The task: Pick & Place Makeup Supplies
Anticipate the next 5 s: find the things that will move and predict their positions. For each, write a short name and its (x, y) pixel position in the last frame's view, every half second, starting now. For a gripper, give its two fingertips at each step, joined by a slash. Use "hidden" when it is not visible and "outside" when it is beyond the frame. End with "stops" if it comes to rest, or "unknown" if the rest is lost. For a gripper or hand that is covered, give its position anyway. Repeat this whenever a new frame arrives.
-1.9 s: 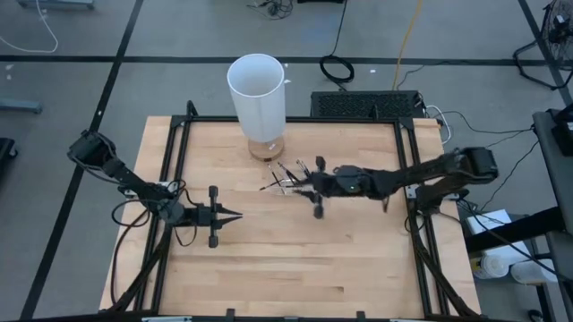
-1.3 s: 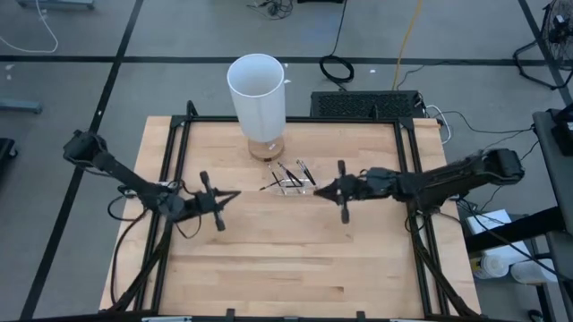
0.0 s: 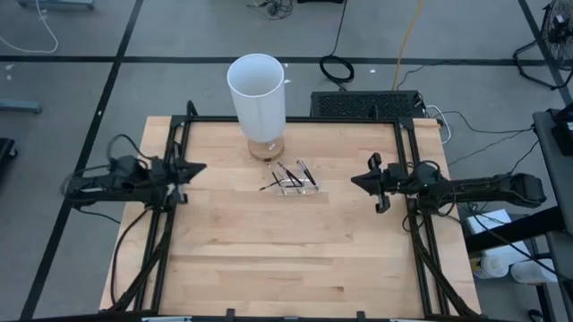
robot's left gripper: (205, 164)/(205, 164) (213, 173)/(213, 173) (223, 182)/(223, 182) (216, 183)/(216, 183) (218, 185)/(218, 185) (222, 191)/(222, 191) (222, 196)/(222, 197) stops
robot's right gripper: (352, 178)/(352, 178) (355, 176)/(355, 176) (353, 177)/(353, 177) (355, 180)/(355, 180) (364, 180)/(364, 180) (361, 183)/(361, 183) stops

